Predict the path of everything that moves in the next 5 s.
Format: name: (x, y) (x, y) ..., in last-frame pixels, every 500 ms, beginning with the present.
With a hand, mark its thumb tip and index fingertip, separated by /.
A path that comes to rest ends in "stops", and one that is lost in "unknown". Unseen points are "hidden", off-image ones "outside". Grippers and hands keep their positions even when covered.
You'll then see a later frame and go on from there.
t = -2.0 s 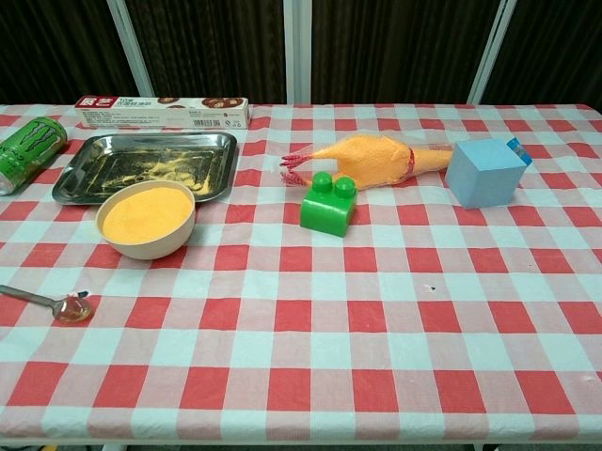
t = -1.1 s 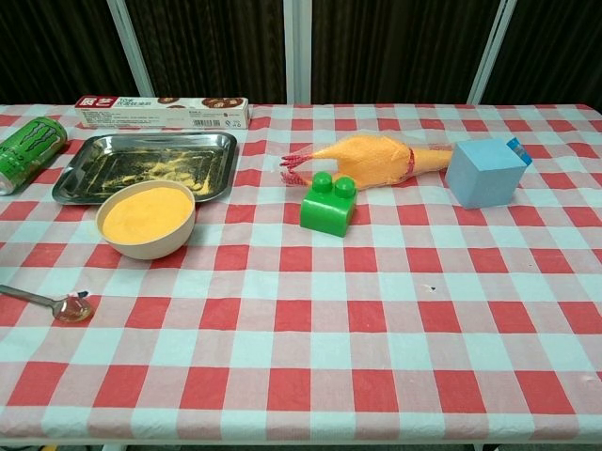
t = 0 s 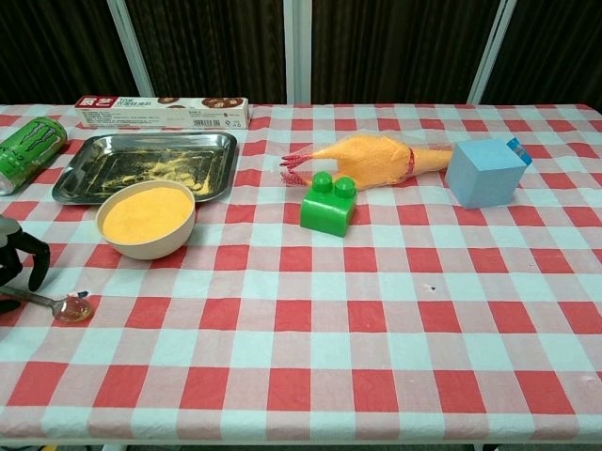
metal spoon: (44, 302) (42, 303) (48, 243) (89, 197) (125, 205) (134, 209) (134, 209) (134, 209) (133, 209) (128, 203) (116, 181)
left robot hand: (17, 304)/(33, 288) (23, 300)/(34, 289) (25, 240)/(36, 231) (64, 192)/(76, 184) (95, 197)/(110, 188) (96, 194)/(115, 183) (96, 197)/(114, 183) (108, 206)/(123, 193) (113, 204)/(124, 196) (108, 196)/(119, 188) (90, 169)/(102, 161)

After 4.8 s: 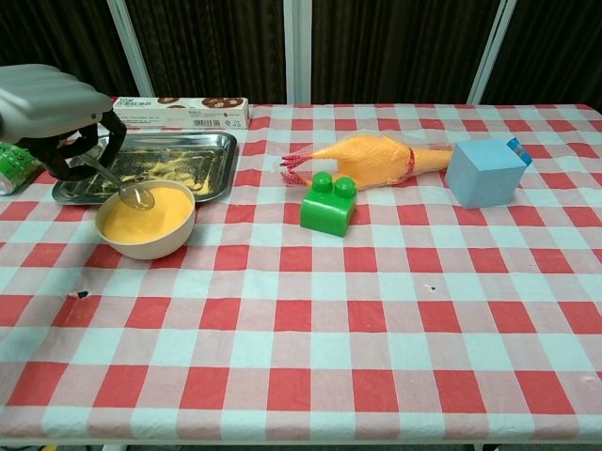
metal spoon: (118, 183) (112, 178) (119, 172) (122, 184) (130, 197) (117, 188) (112, 170) (116, 180) (121, 195) (119, 195) (113, 187)
left robot hand: (92, 172)/(103, 163) (87, 163)/(98, 155) (96, 154)/(109, 146) (101, 170)/(113, 162) (107, 184)/(120, 175) (91, 177)/(102, 166) (85, 154)/(97, 144) (92, 166)/(106, 156) (96, 185)/(109, 174) (92, 184)/(105, 174) (87, 174)/(99, 163)

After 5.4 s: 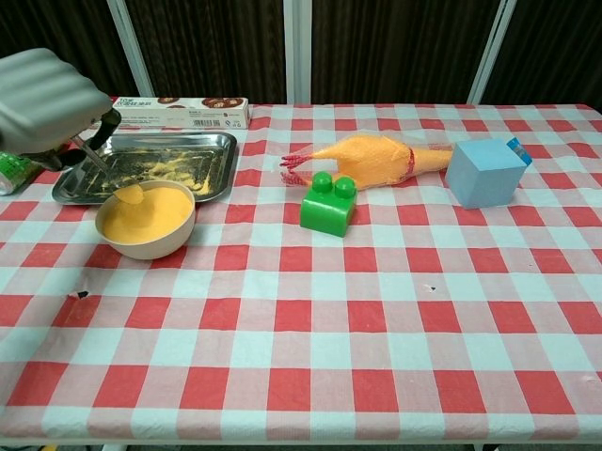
metal spoon: (107, 172) (126, 164) (116, 174) (116, 183) (121, 182) (114, 176) (126, 178) (127, 144) (132, 151) (137, 158) (137, 160)
left robot hand: (82, 155)/(94, 145) (104, 147)/(119, 139) (97, 156)/(111, 147) (100, 164)/(113, 156) (105, 162)/(118, 154) (99, 156)/(112, 147) (108, 160)/(121, 152) (104, 129)/(118, 121) (108, 140)/(119, 130) (101, 135)/(112, 123) (60, 116)/(72, 87)

